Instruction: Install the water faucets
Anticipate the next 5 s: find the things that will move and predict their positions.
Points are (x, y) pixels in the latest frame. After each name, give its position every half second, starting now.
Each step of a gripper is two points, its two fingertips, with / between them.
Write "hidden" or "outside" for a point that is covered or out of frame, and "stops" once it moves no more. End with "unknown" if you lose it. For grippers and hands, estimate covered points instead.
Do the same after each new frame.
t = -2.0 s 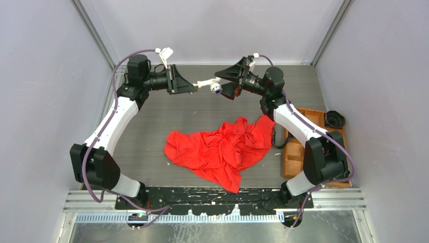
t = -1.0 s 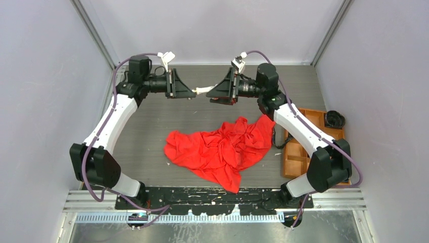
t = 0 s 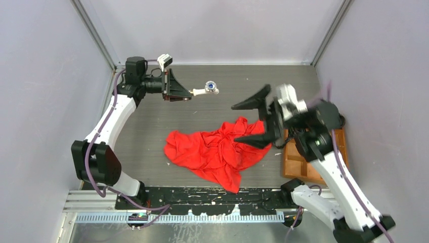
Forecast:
small metal pipe fitting: (186, 95) (188, 100) (187, 101) (187, 101) (184, 94) (184, 91) (186, 95) (186, 95) (185, 90) (188, 88) (190, 84)
robot's left gripper: (192, 97)/(192, 95) (192, 102)/(192, 100) (192, 103)/(192, 102) (190, 98)/(191, 99) (187, 93)/(188, 93) (188, 91)/(188, 88) (192, 98)/(191, 95) (192, 99)/(191, 97) (191, 90)/(191, 89) (194, 88)/(194, 86) (194, 84)/(194, 82)
robot's right gripper: (233, 134)/(231, 105) (215, 108)/(222, 87) (209, 95)/(210, 91) (208, 94)/(207, 97) (221, 85)/(227, 84) (221, 110)/(233, 87) (212, 99)/(218, 77) (209, 100)/(209, 92) (207, 94)/(207, 92) (217, 87)/(208, 99) (215, 102)/(221, 96)

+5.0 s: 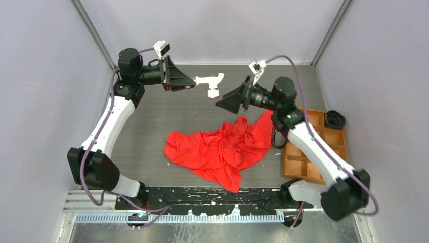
robot's right gripper: (216, 103)/(222, 96) (221, 113)/(234, 93) (213, 93)/(218, 82) (217, 87)/(224, 78) (212, 84)/(217, 76) (205, 83)/(209, 76) (199, 94)/(203, 84) (204, 87)/(206, 91) (221, 85)/(225, 86) (228, 108)/(238, 89) (199, 109)/(212, 91)

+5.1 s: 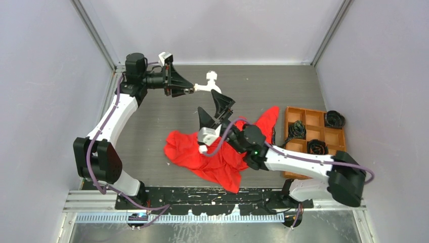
robot's right gripper: (199, 106)/(211, 89) (208, 87)/(213, 79) (206, 90)/(208, 83) (207, 95)/(208, 89) (209, 84)/(204, 83) (229, 85)/(243, 75) (216, 113)/(227, 97) (212, 99)/(221, 92) (211, 87)/(216, 81) (210, 85)/(214, 79) (208, 81)/(213, 75)

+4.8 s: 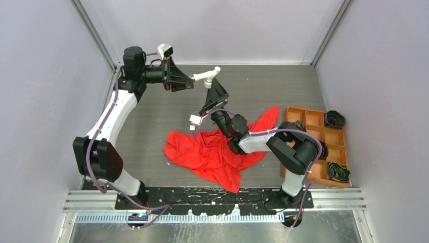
white plastic faucet: (208, 77) (207, 77) (208, 78) (209, 81) (209, 87) (208, 94) (208, 97) (209, 94) (212, 93) (214, 90) (215, 89)
small metal pipe fitting: (189, 83) (190, 85) (190, 86) (191, 88) (191, 93) (190, 98) (190, 101) (193, 101) (195, 97) (194, 92) (195, 91)
robot's left gripper: (194, 86)/(194, 82) (194, 87)/(194, 84) (194, 87)/(194, 84) (195, 90)/(195, 87) (195, 91)/(195, 88) (194, 100)/(194, 97) (194, 104)/(194, 101) (195, 102)/(195, 99) (199, 99)/(199, 96) (199, 91)/(199, 88) (201, 92)/(200, 89)
robot's right gripper: (210, 85)/(213, 78) (205, 82)/(210, 76) (206, 88)/(208, 86) (213, 90)/(224, 83) (216, 102)/(225, 87) (217, 104)/(223, 87) (208, 103)/(210, 93) (206, 96)/(208, 85) (212, 107)/(214, 93) (220, 109)/(229, 87) (219, 108)/(227, 84)

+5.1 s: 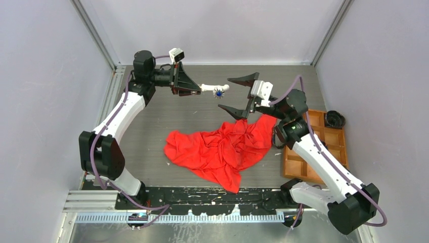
white plastic faucet: (216, 89) (215, 87) (215, 85) (213, 86) (212, 89) (216, 83) (216, 79) (217, 79) (216, 80) (216, 81) (211, 81)
robot's right gripper: (219, 104)/(228, 79) (215, 104)/(221, 81) (213, 92)/(215, 82) (215, 90)/(215, 89) (217, 88)/(218, 93) (233, 96)/(249, 81) (209, 105)/(217, 90) (219, 85)/(225, 76) (217, 80)/(221, 75) (217, 78)/(219, 75) (218, 98)/(226, 80)

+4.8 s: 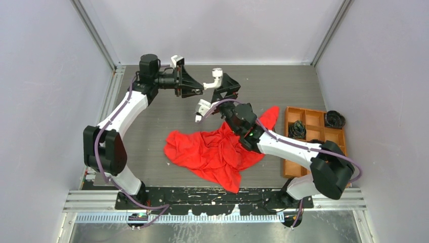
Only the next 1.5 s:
white plastic faucet: (216, 81) (193, 86) (188, 84) (185, 84)
small metal pipe fitting: (198, 91) (182, 94) (178, 91) (173, 91)
robot's left gripper: (202, 91)/(203, 87) (186, 95)/(187, 92) (179, 94)/(186, 82) (156, 84)/(167, 72)
robot's right gripper: (216, 89)/(224, 73) (229, 114)/(241, 97) (237, 112)/(256, 103) (247, 105)/(267, 102)

